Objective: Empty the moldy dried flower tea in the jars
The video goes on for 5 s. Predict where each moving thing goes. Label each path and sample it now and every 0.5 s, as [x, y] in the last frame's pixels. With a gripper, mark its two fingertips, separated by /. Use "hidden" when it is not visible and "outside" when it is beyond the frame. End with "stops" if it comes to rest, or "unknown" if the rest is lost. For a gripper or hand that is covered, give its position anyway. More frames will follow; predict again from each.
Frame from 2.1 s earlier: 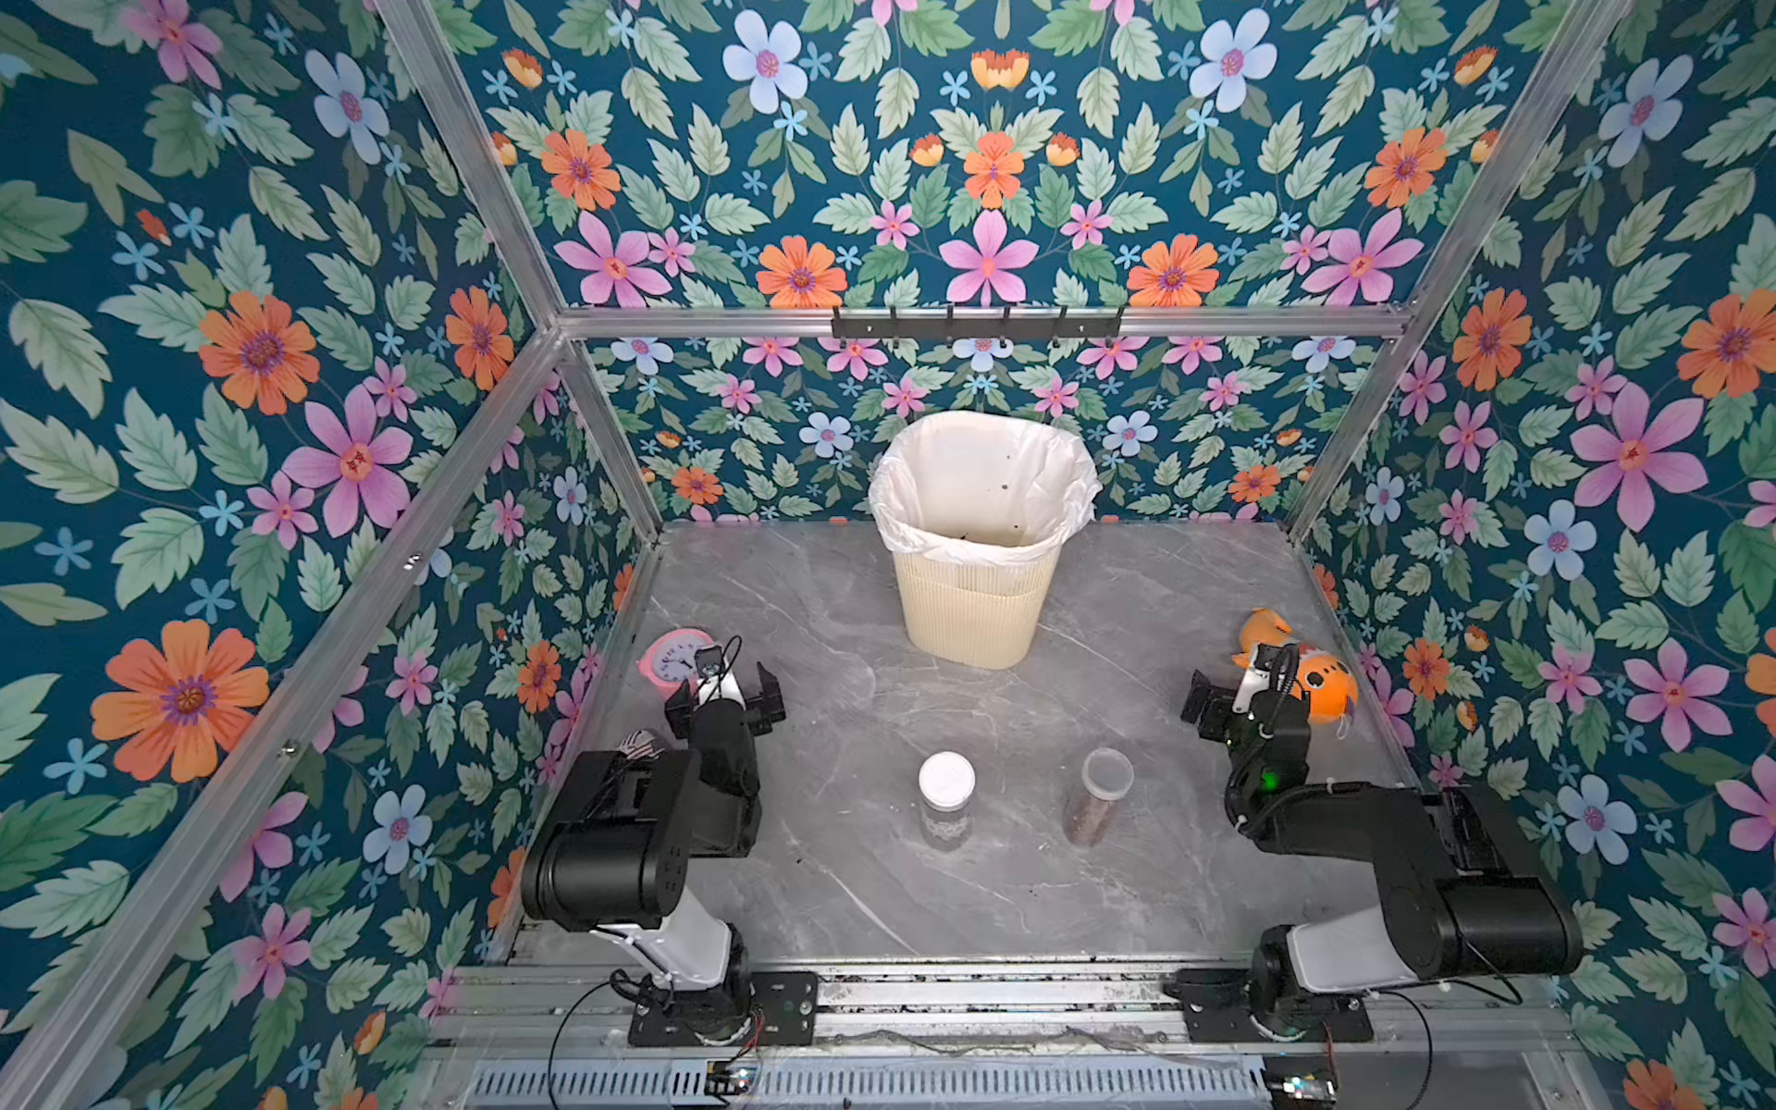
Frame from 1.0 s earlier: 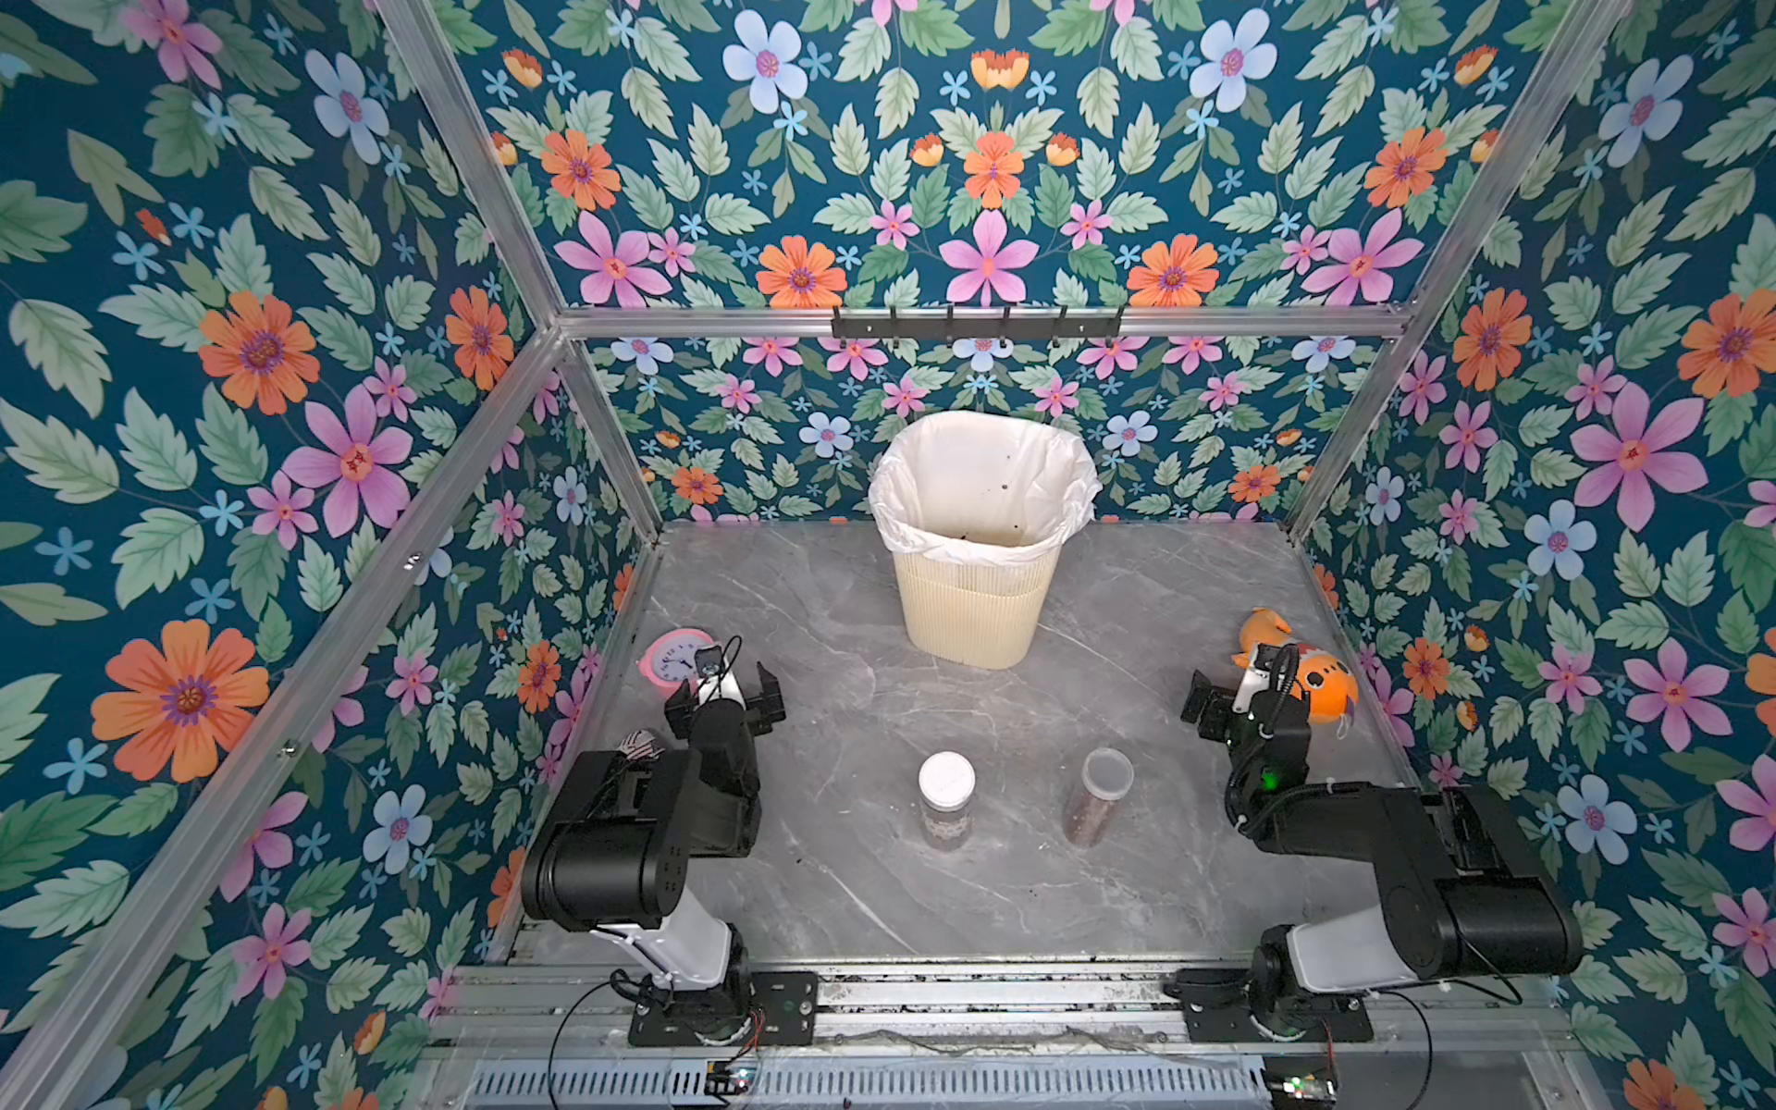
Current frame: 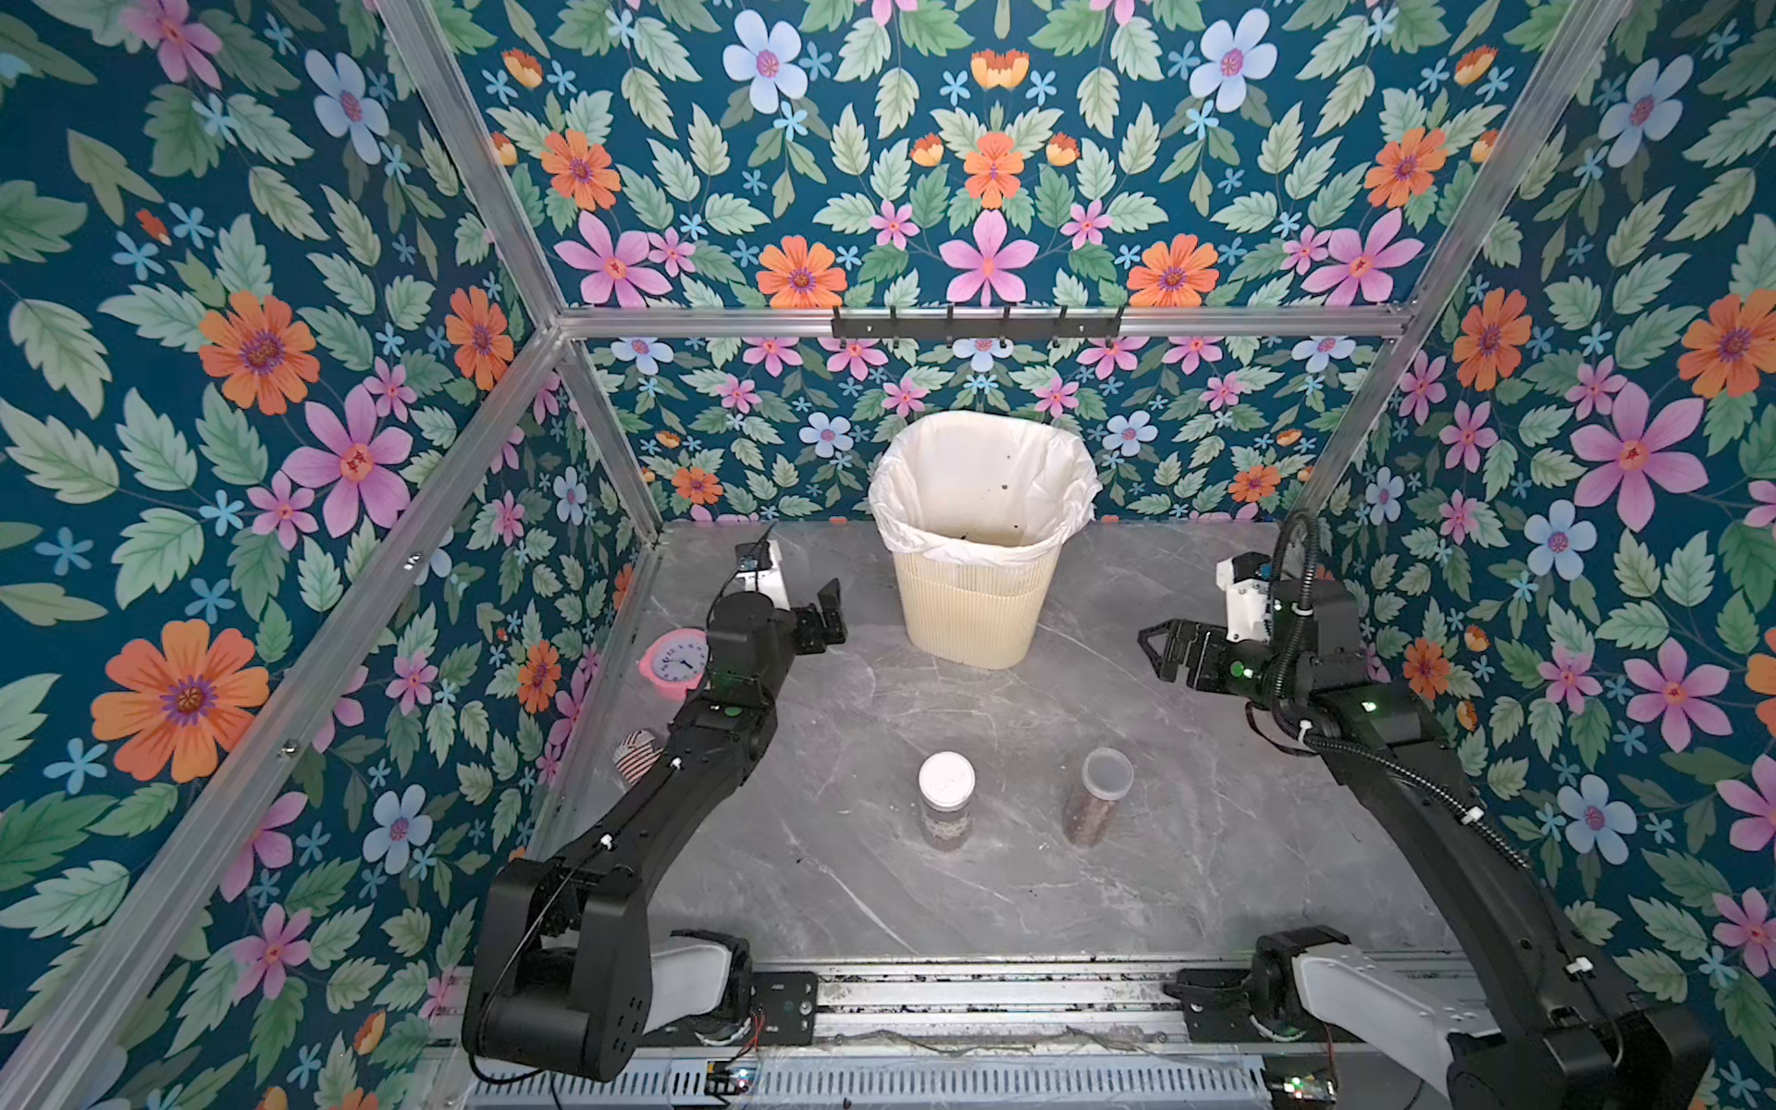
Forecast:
clear jar of dried flower tea: [1096, 799] [1095, 799] [1093, 799] [1096, 766] [1099, 733] [1102, 699] [1078, 692] [1066, 687] [1061, 689] stops
translucent jar lid: [1107, 771] hidden hidden hidden hidden [1129, 669] [1108, 655] stops
robot's left gripper: [767, 591]/[834, 585] [808, 618]/[874, 616] [808, 626]/[874, 623] [810, 627]/[875, 625] [918, 592]/[974, 621] [1058, 626]/[1086, 689] [1088, 648]/[1109, 705] [1095, 653]/[1107, 686] [1088, 651]/[1100, 680] [1086, 652]/[1098, 683] [1096, 688]/[1100, 718]
robot's right gripper: [1138, 638]/[1200, 648] [1079, 749]/[1151, 741] [1061, 784]/[1125, 771] [1077, 781]/[1114, 774] [1115, 702]/[1154, 701] [1110, 663]/[1146, 662] [1084, 654]/[1115, 654] [1076, 647]/[1107, 648] [1090, 632]/[1132, 636] [1092, 644]/[1122, 644] [1100, 691]/[1120, 667]

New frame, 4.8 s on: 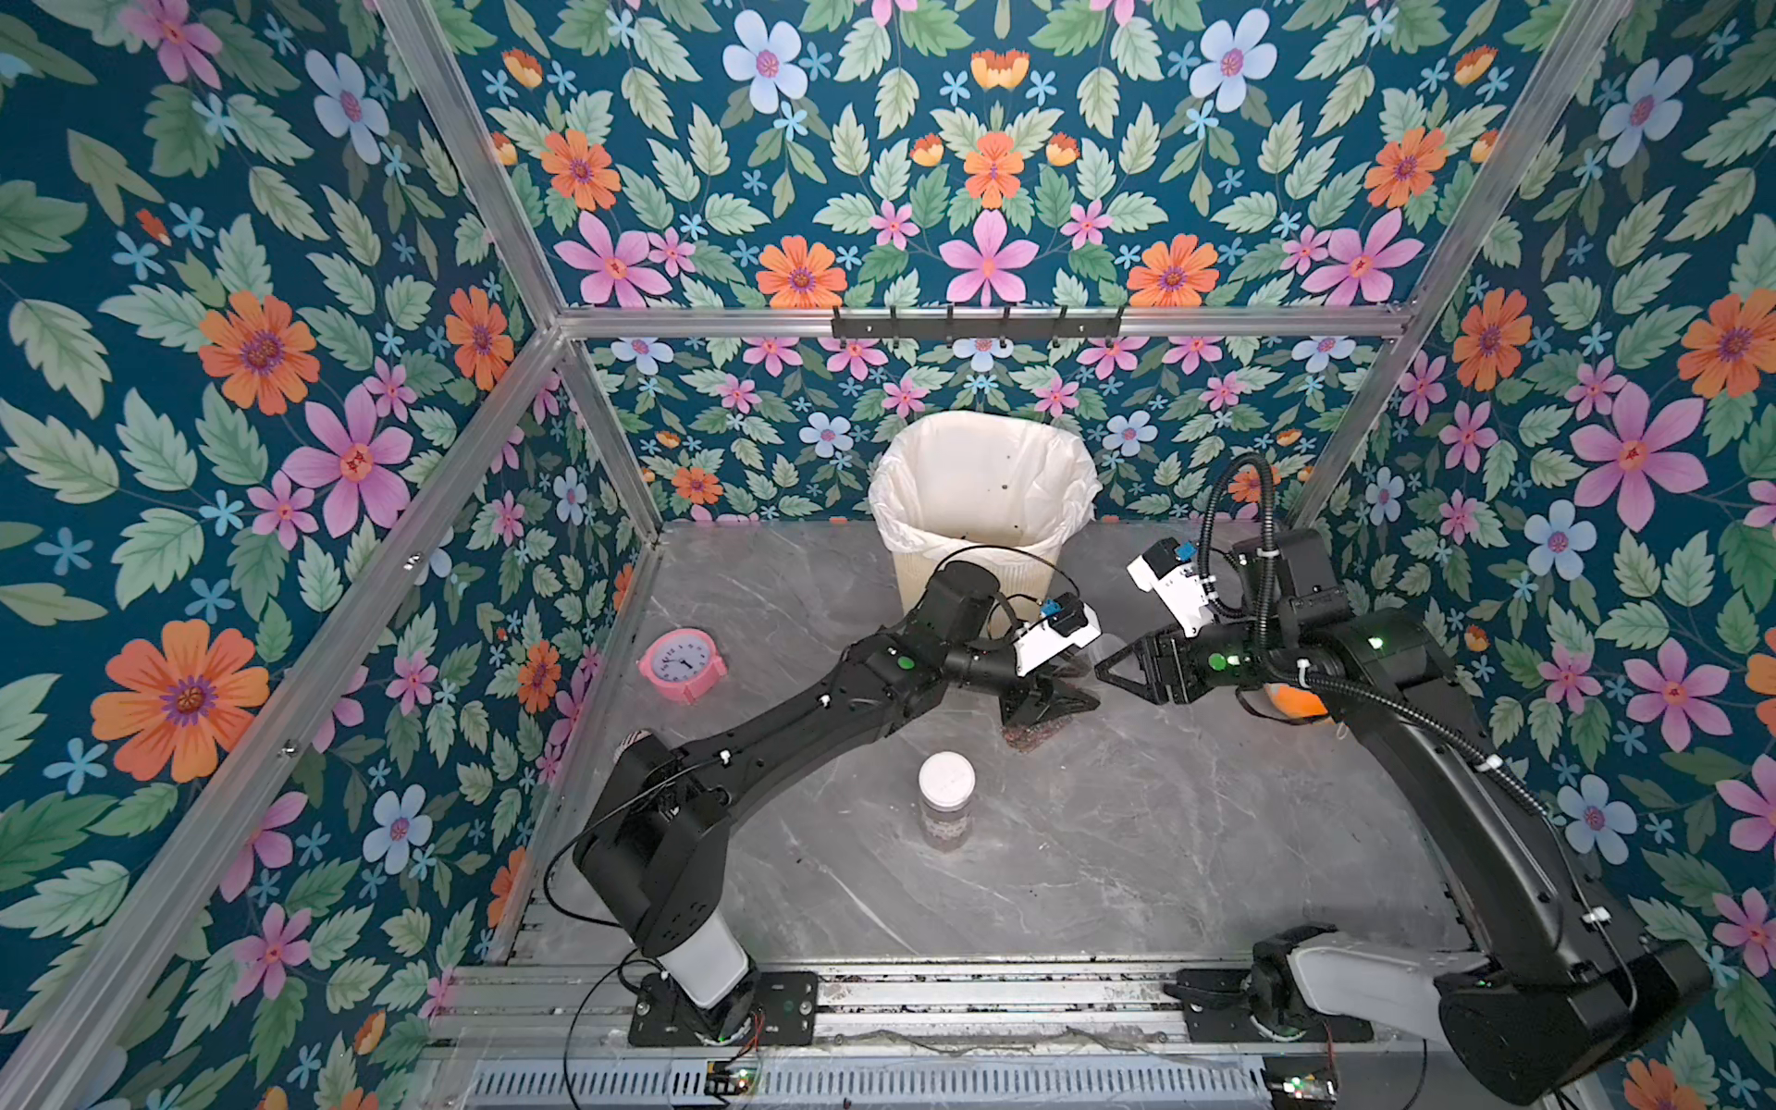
clear jar of dried flower tea: [1055, 699] [1057, 705] [1055, 658] [1053, 658] [1048, 668] [1058, 696] [1069, 710] [1056, 681] [1057, 665] [1057, 673] [1057, 699]
translucent jar lid: [1093, 655] [1096, 660] [1088, 610] [1088, 607] [1088, 617] [1093, 644] [1098, 657] [1094, 628] [1089, 612] [1090, 623] [1091, 643]
robot's left gripper: [1092, 674]/[1100, 704] [1090, 680]/[1097, 710] [1072, 618]/[1091, 643] [1068, 617]/[1089, 641] [1075, 623]/[1094, 649] [1090, 666]/[1099, 697] [1101, 685]/[1106, 716] [1071, 640]/[1089, 667] [1070, 629]/[1089, 655] [1077, 636]/[1094, 667] [1091, 676]/[1094, 705]
robot's right gripper: [1096, 673]/[1121, 661] [1088, 674]/[1127, 638] [1087, 604]/[1128, 604] [1074, 589]/[1107, 593] [1073, 597]/[1101, 599] [1078, 644]/[1095, 628] [1076, 662]/[1090, 629] [1075, 618]/[1102, 607] [1070, 611]/[1098, 607] [1073, 622]/[1097, 617] [1076, 659]/[1091, 638]

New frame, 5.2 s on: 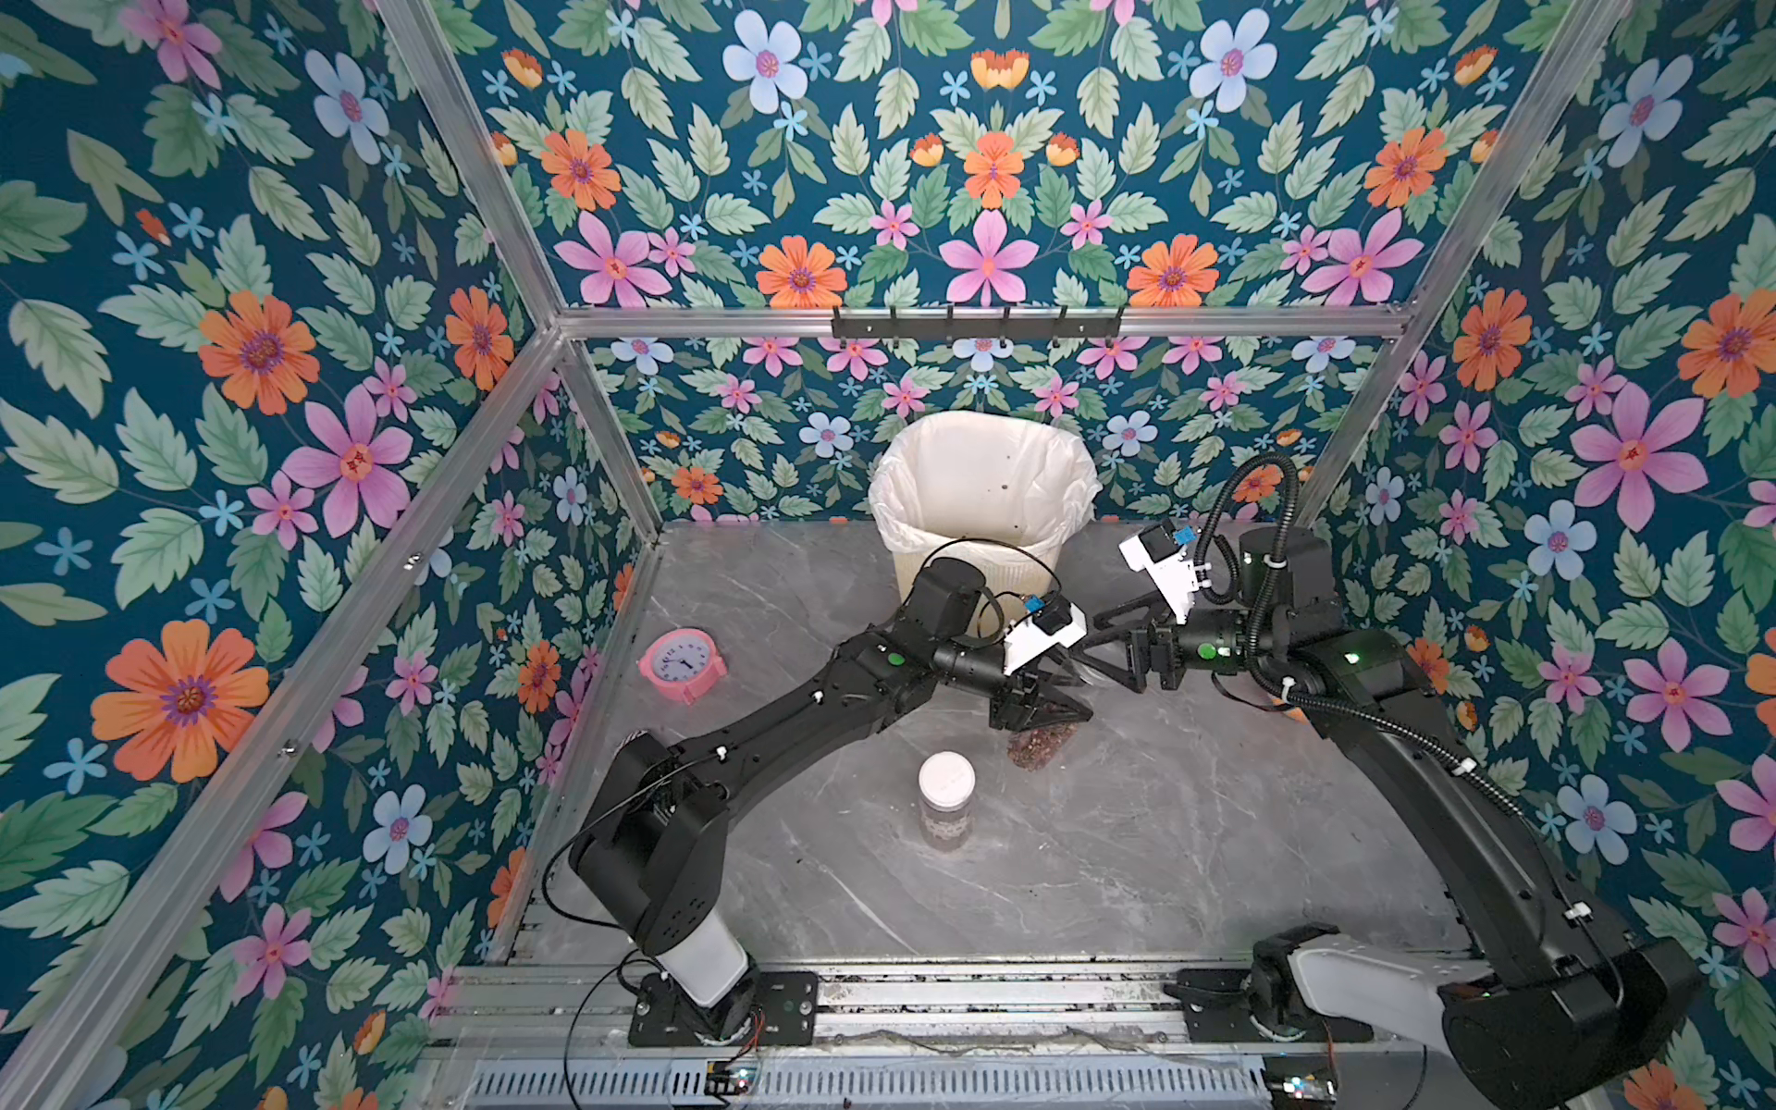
clear jar of dried flower tea: [1057, 710] [1043, 669] [1035, 658] [1045, 687] [1050, 710] [1043, 706] [1037, 697] [1032, 688] [1030, 714] [1026, 714] [1023, 672]
translucent jar lid: [1091, 652] [1077, 616] [1068, 602] [1082, 630] [1088, 655] [1082, 649] [1077, 639] [1074, 633] [1075, 662] [1071, 662] [1070, 621]
robot's left gripper: [1086, 680]/[1090, 711] [1060, 632]/[1077, 658] [1049, 626]/[1068, 650] [1071, 657]/[1082, 686] [1077, 684]/[1081, 715] [1073, 683]/[1078, 713] [1064, 667]/[1074, 694] [1061, 665]/[1072, 693] [1068, 707]/[1070, 735] [1054, 694]/[1060, 725] [1038, 638]/[1054, 667]
robot's right gripper: [1069, 649]/[1092, 623] [1061, 618]/[1091, 612] [1053, 600]/[1083, 598] [1066, 647]/[1086, 631] [1078, 683]/[1089, 656] [1064, 645]/[1079, 626] [1057, 644]/[1078, 630] [1063, 648]/[1081, 638] [1072, 700]/[1078, 672] [1065, 679]/[1081, 642] [1054, 625]/[1085, 618]

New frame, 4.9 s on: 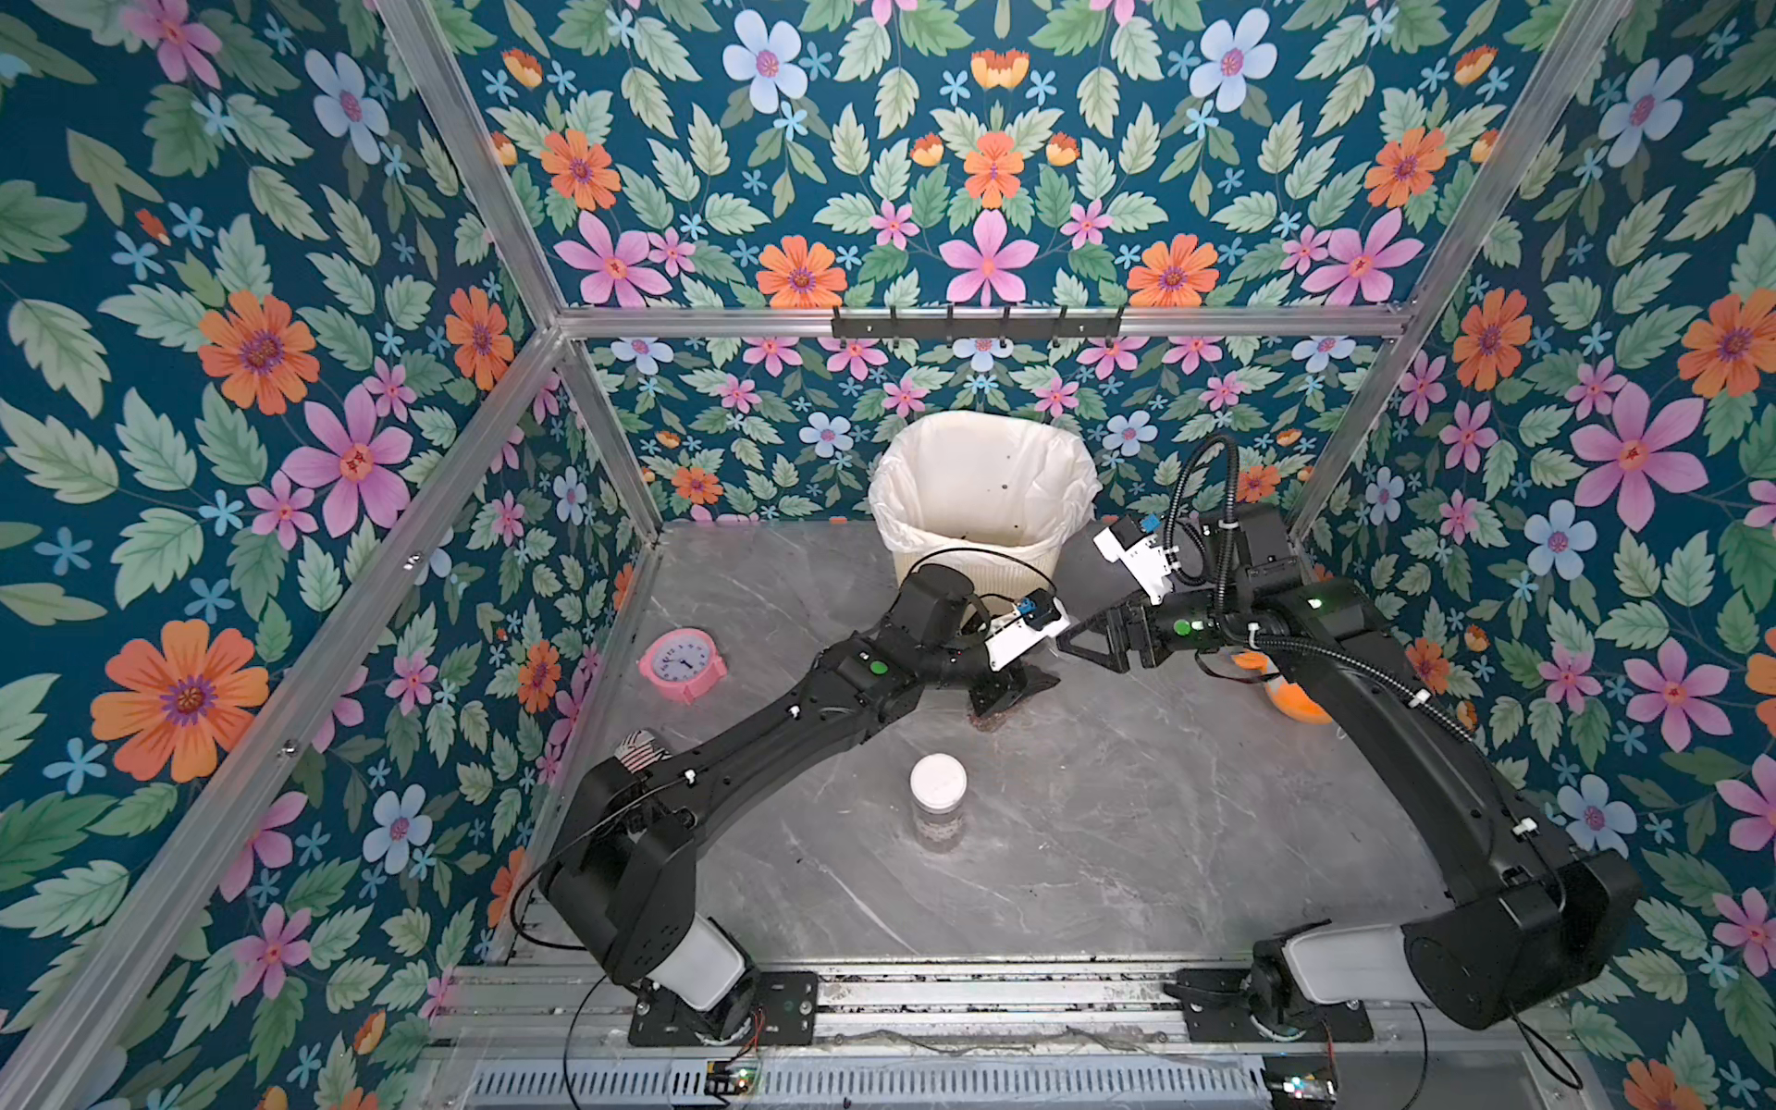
clear jar of dried flower tea: [1024, 677] [1019, 656] [1021, 673] [1032, 716] [1025, 688] [1019, 666] [1018, 660] [1027, 699] [1030, 721] [1016, 678] [1008, 658]
translucent jar lid: [1071, 627] [1066, 604] [1068, 618] [1074, 663] [1072, 637] [1070, 616] [1068, 608] [1074, 647] [1074, 674] [1062, 626] [1050, 605]
robot's left gripper: [1043, 651]/[1056, 681] [1036, 629]/[1053, 657] [1047, 647]/[1060, 677] [1068, 706]/[1069, 737] [1053, 665]/[1063, 697] [1034, 635]/[1050, 664] [1035, 629]/[1052, 658] [1058, 679]/[1065, 712] [1066, 703]/[1069, 736] [1033, 641]/[1050, 670] [1019, 621]/[1040, 647]
robot's right gripper: [1058, 642]/[1087, 626] [1045, 608]/[1073, 609] [1049, 626]/[1070, 622] [1068, 691]/[1073, 666] [1065, 658]/[1093, 631] [1052, 614]/[1088, 608] [1040, 610]/[1067, 607] [1052, 662]/[1066, 646] [1064, 706]/[1075, 662] [1060, 645]/[1099, 629] [1030, 612]/[1066, 610]

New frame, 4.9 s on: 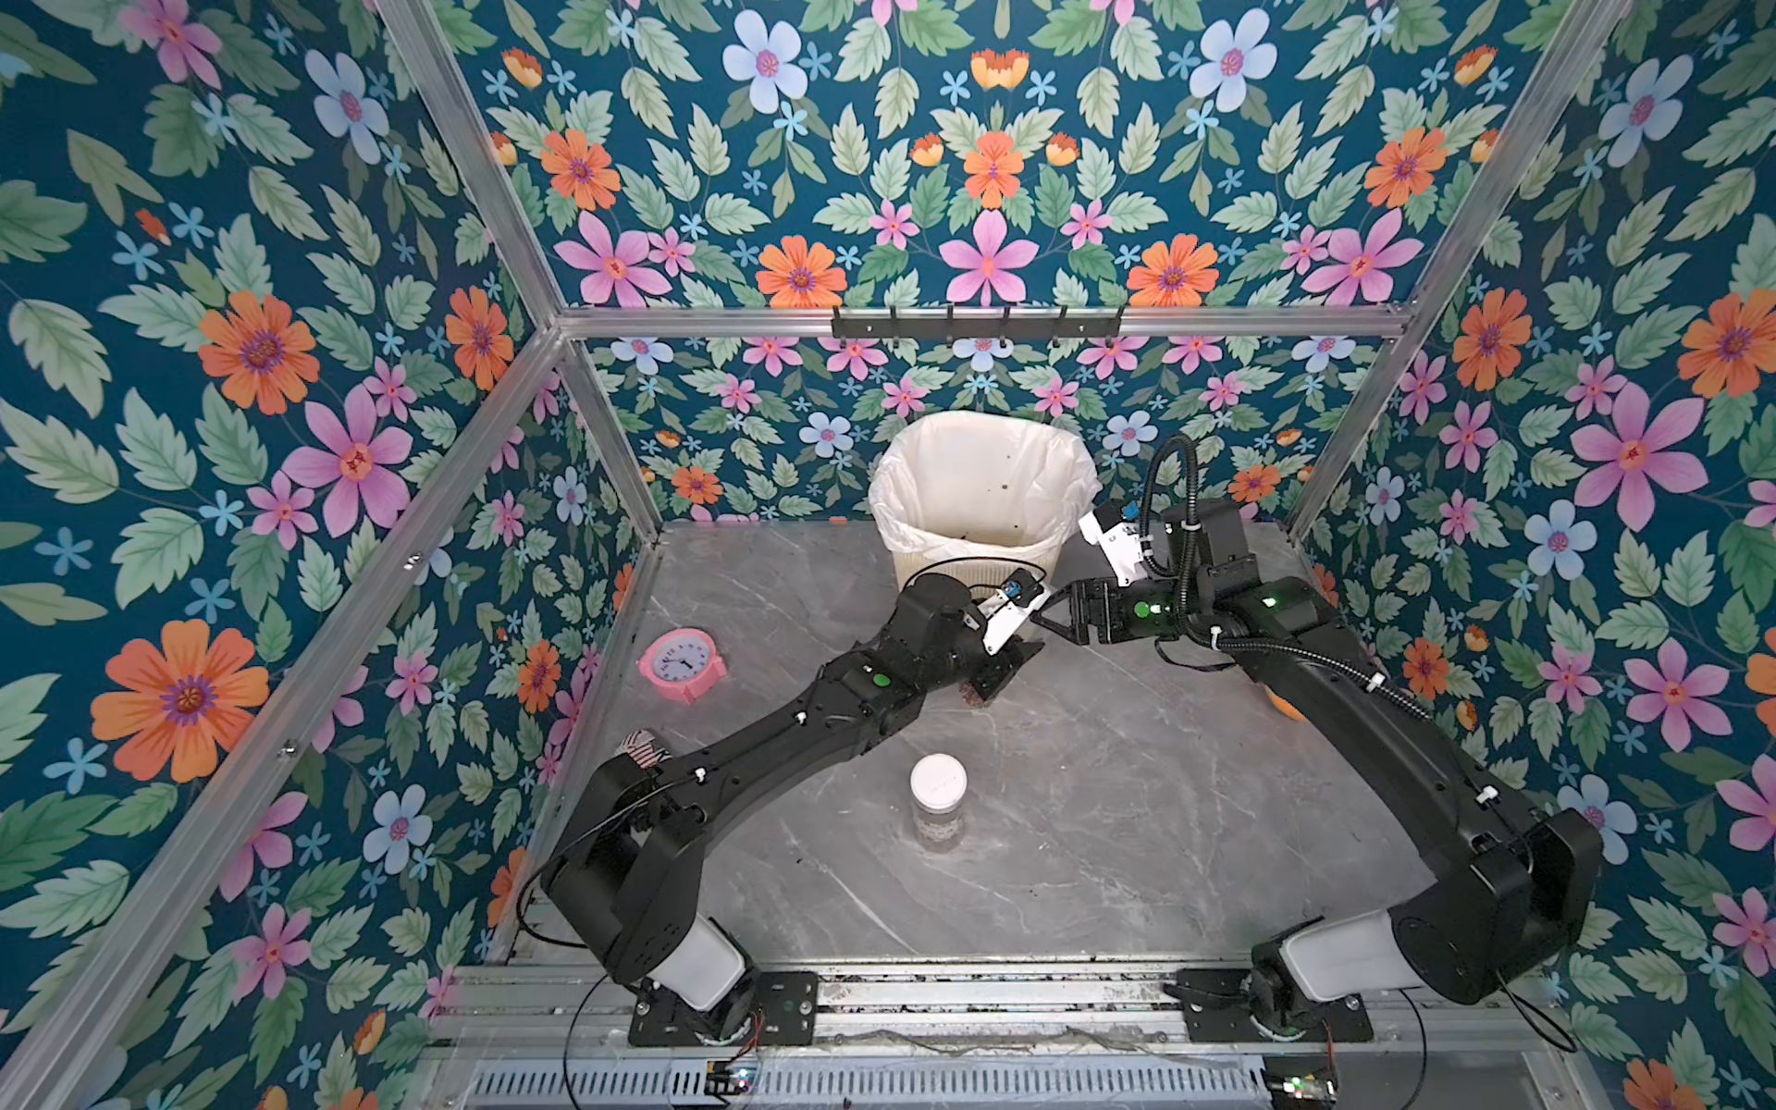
clear jar of dried flower tea: [1007, 658] [1014, 658] [1016, 658] [1016, 675] [1024, 701] [1017, 684] [1004, 653] stops
translucent jar lid: [1049, 605] [1054, 603] [1052, 602] [1052, 615] [1058, 640] [1052, 626] [1040, 597] stops
robot's left gripper: [1020, 622]/[1041, 648] [1024, 622]/[1045, 648] [1030, 624]/[1050, 649] [1033, 638]/[1050, 664] [1054, 676]/[1060, 705] [1034, 639]/[1048, 666] [1017, 614]/[1037, 636] stops
robot's right gripper: [1031, 614]/[1068, 611] [1023, 598]/[1055, 599] [1025, 595]/[1050, 591] [1031, 611]/[1051, 604] [1049, 646]/[1047, 629] [1056, 609]/[1076, 597] [1038, 591]/[1070, 588] [1017, 583]/[1045, 580] [1039, 600]/[1063, 593] [1058, 611]/[1082, 602] [1049, 618]/[1075, 603]

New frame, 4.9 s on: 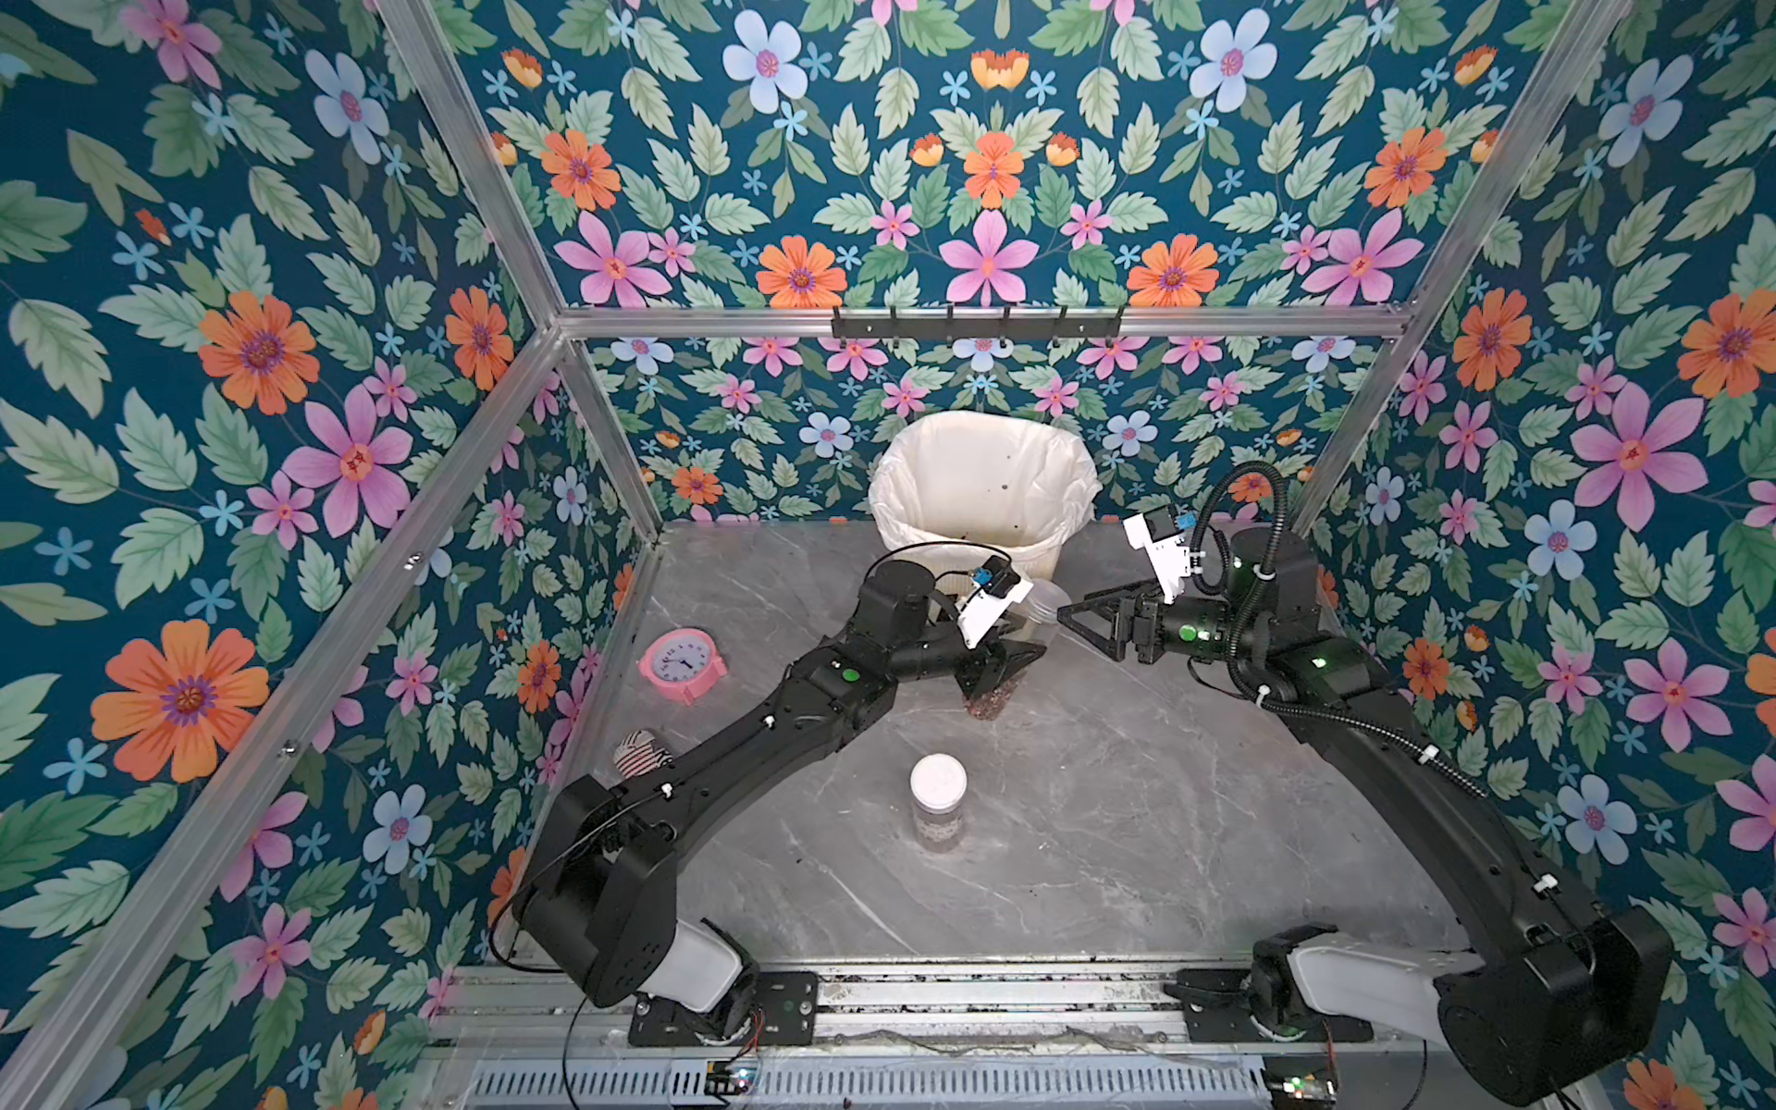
clear jar of dried flower tea: [1010, 658] [1007, 658] [1006, 658] [1010, 658] [1009, 659] [1008, 666] [1010, 677] [995, 679] [974, 674] [950, 651] [940, 644]
translucent jar lid: [1043, 599] [1040, 599] [1039, 601] [1044, 604] [1046, 600] [1047, 606] [1059, 621] [1093, 620] [1135, 616] [1169, 611] [1169, 613]
robot's left gripper: [1024, 623]/[1042, 648] [1026, 624]/[1043, 649] [1021, 625]/[1039, 650] [1025, 627]/[1042, 652] [1027, 627]/[1043, 653] [1027, 628]/[1043, 653] [1038, 650]/[1049, 678] [1036, 654]/[1047, 681] [995, 637]/[1010, 663] [962, 614]/[982, 638] [948, 608]/[971, 633]
robot's right gripper: [1058, 613]/[1082, 601] [1031, 595]/[1061, 586] [1063, 609]/[1094, 601] [1062, 615]/[1088, 602] [1029, 595]/[1055, 586] [1031, 602]/[1052, 595] [1047, 630]/[1063, 617] [1058, 643]/[1070, 628] [1120, 608]/[1143, 611] [1161, 604]/[1196, 619] [1156, 606]/[1194, 624]

